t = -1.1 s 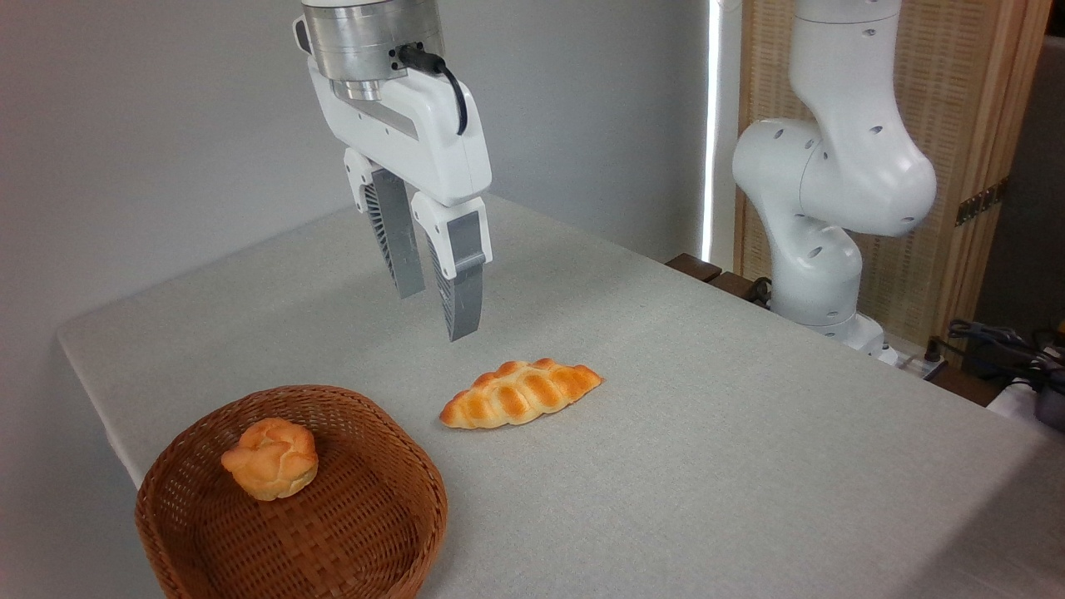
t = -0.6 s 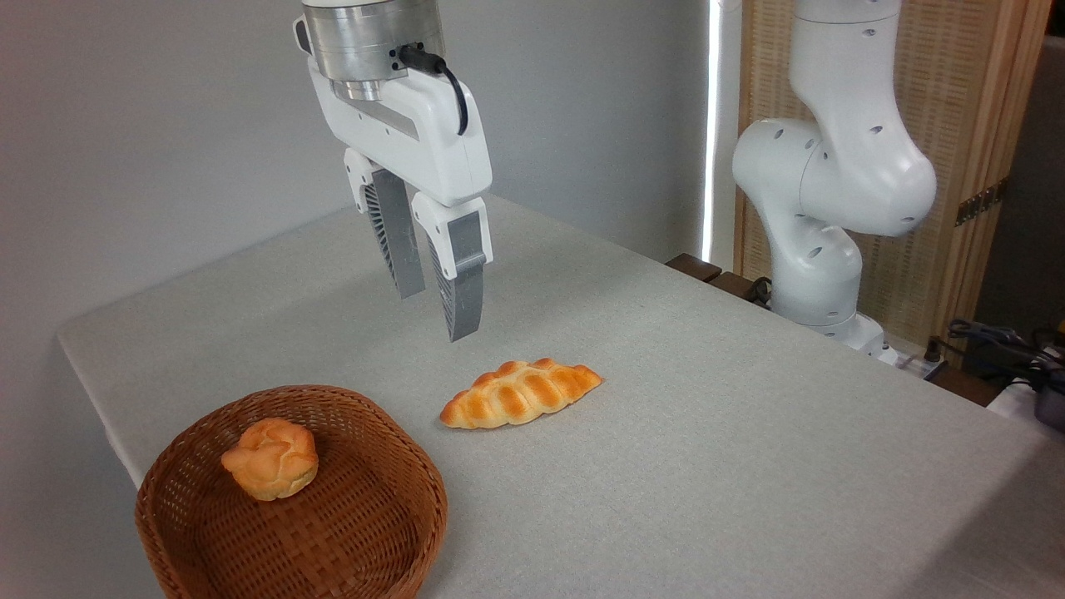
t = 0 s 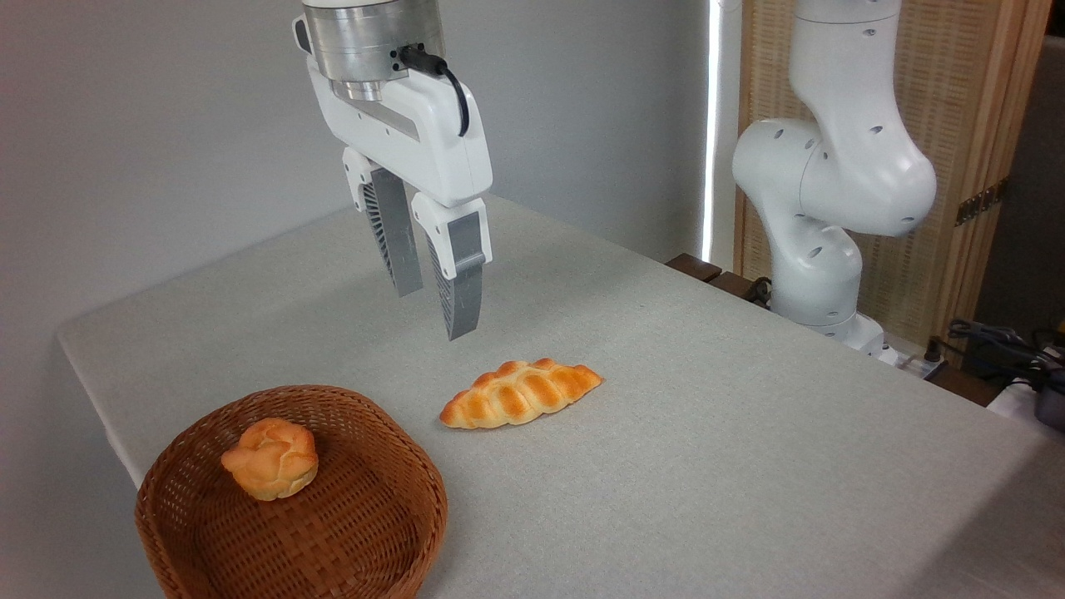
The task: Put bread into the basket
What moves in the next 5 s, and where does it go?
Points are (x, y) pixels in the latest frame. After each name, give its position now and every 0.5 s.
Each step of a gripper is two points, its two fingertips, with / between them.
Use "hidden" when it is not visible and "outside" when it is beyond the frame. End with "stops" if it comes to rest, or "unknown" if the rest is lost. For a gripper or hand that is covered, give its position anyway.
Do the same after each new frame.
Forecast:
long ridged bread roll: (521, 394) (521, 394) (521, 394) (521, 394) (521, 394) (518, 379) (515, 364) (410, 360) (355, 404) (317, 460) (280, 516)
robot gripper: (463, 336)/(409, 293) (484, 324)/(429, 281) (493, 356)/(456, 316) (509, 406)/(476, 368) (527, 419)/(498, 381) (523, 402)/(500, 371) (518, 385)/(502, 361) (415, 382)/(401, 358) (355, 420)/(344, 392) (312, 467)/(303, 436) (270, 513)/(263, 479)

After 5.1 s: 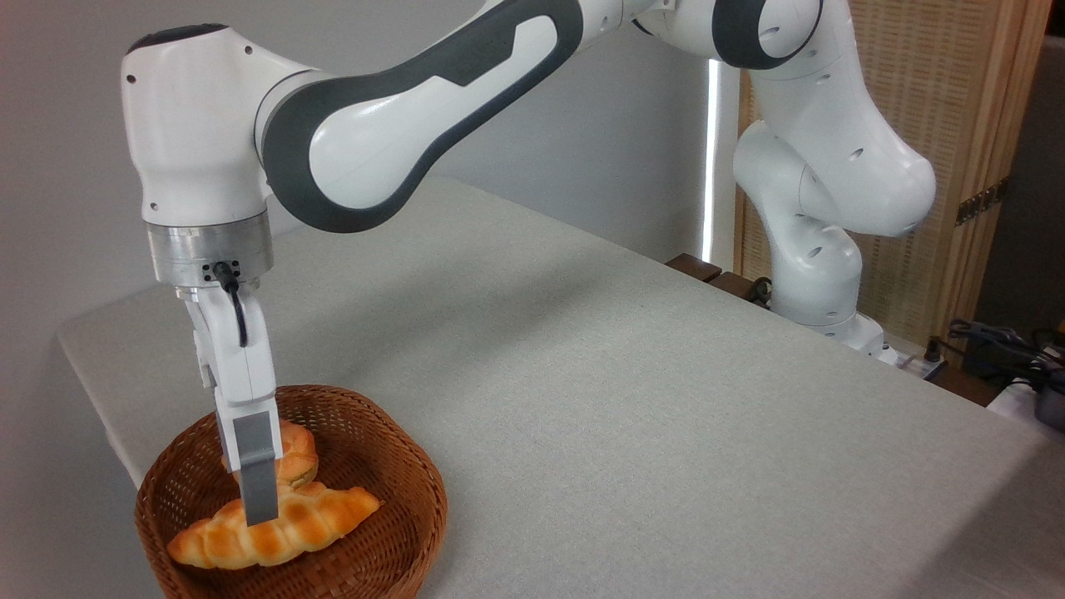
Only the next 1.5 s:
robot gripper: (261, 522)/(255, 488) (332, 451)/(308, 416) (403, 380)/(362, 344) (446, 338)/(394, 301)

